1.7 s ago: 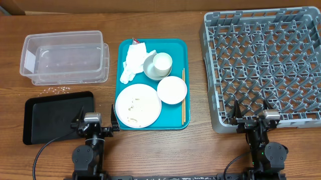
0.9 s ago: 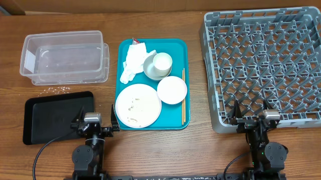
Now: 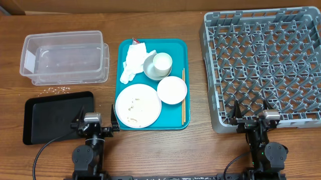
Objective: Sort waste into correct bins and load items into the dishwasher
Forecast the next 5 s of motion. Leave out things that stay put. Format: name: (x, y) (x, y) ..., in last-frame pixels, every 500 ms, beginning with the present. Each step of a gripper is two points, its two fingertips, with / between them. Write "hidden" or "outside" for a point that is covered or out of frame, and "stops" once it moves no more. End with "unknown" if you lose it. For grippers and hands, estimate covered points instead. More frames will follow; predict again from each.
robot's left gripper: (84, 106)/(112, 105) (84, 106)/(112, 105) (84, 106)/(112, 105) (84, 105)/(112, 104) (93, 97)/(123, 107) (88, 89)/(121, 100) (94, 54)/(123, 61) (105, 46)/(131, 49) (114, 47)/(137, 50) (122, 50)/(144, 55) (126, 44)/(144, 47)

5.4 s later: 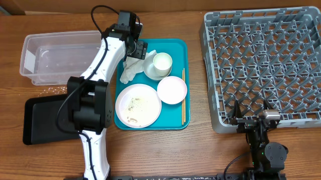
large white napkin: (133, 62) (133, 62) (131, 62) (127, 58) (117, 43) (72, 44) (66, 62) stops
robot's left gripper: (126, 49)/(142, 52) (129, 53)/(138, 55) (133, 48)/(133, 48) (129, 41)/(129, 41) (107, 22)/(107, 22) (54, 24)/(54, 24) (47, 40)/(59, 25) (91, 24)/(101, 18) (119, 42)/(136, 40) (122, 60)/(136, 61) (123, 64)/(135, 64)

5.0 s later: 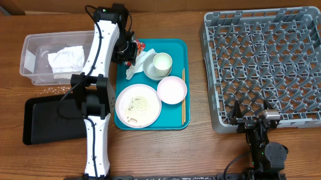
crumpled white napkin: (139, 63) (139, 63) (139, 63) (139, 64) (133, 51) (91, 41) (57, 54) (52, 61) stops
red snack wrapper: (134, 51) (134, 51) (134, 51) (134, 51) (130, 50) (126, 49) stops
robot's left gripper: (123, 64)/(135, 64) (127, 66)/(138, 67) (127, 69)/(134, 70) (130, 73)/(130, 73) (131, 58)/(131, 58) (82, 37)/(82, 37) (59, 55)/(59, 55) (52, 43)/(52, 41) (62, 44)/(78, 25) (104, 26)/(129, 22) (113, 30)/(134, 33)

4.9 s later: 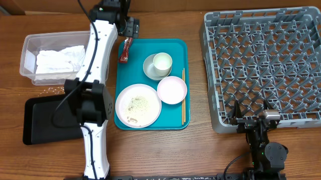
red snack wrapper: (126, 48) (126, 48) (126, 48) (126, 47) (115, 41) (73, 41) (80, 57) stops
robot's left gripper: (111, 28)/(133, 30) (121, 33)/(139, 37) (125, 40)/(137, 43) (129, 44)/(130, 44) (117, 22)/(117, 22) (55, 32)/(55, 31) (54, 52)/(62, 35) outside outside/(5, 35) stops
robot's right gripper: (236, 101)/(264, 100) (236, 100)/(264, 100) (236, 101)/(264, 100) (236, 100)/(264, 100) (236, 101)/(264, 100) (236, 101)/(264, 100) (236, 100)/(264, 100) (236, 101)/(264, 100) (241, 96)/(271, 95) (259, 114)/(294, 104) (269, 77)/(309, 67)

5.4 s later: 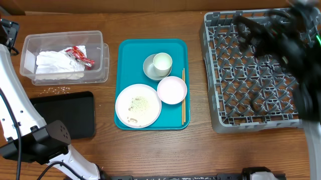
pale pink bowl: (172, 90) (172, 90) (172, 90) (172, 90) (172, 90) (173, 90) (199, 72) (232, 48) (250, 35) (244, 41) (243, 47)
robot's right gripper: (226, 17)/(255, 11) (161, 53)/(182, 53) (146, 81)/(169, 78) (149, 87)/(170, 85) (155, 92)/(165, 91) (160, 94)/(161, 94) (161, 88)/(161, 88) (209, 33)/(209, 33) (251, 29)/(251, 29) (243, 37)/(243, 37) (244, 39)/(244, 39)

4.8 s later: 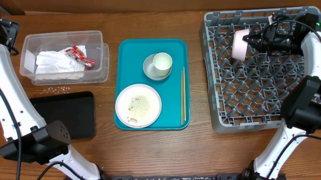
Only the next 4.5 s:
pale pink bowl: (240, 44) (247, 50) (254, 56) (260, 61) (261, 61) (260, 62) (256, 66) stops
robot's right gripper: (243, 40)/(243, 40) (252, 41)/(253, 43) (262, 48)/(265, 53) (272, 45)/(279, 50) (271, 40)/(276, 43) (262, 57)/(264, 59) (248, 57)/(253, 61) (176, 41)/(191, 42) (147, 57)/(162, 55) (150, 61)/(162, 60)

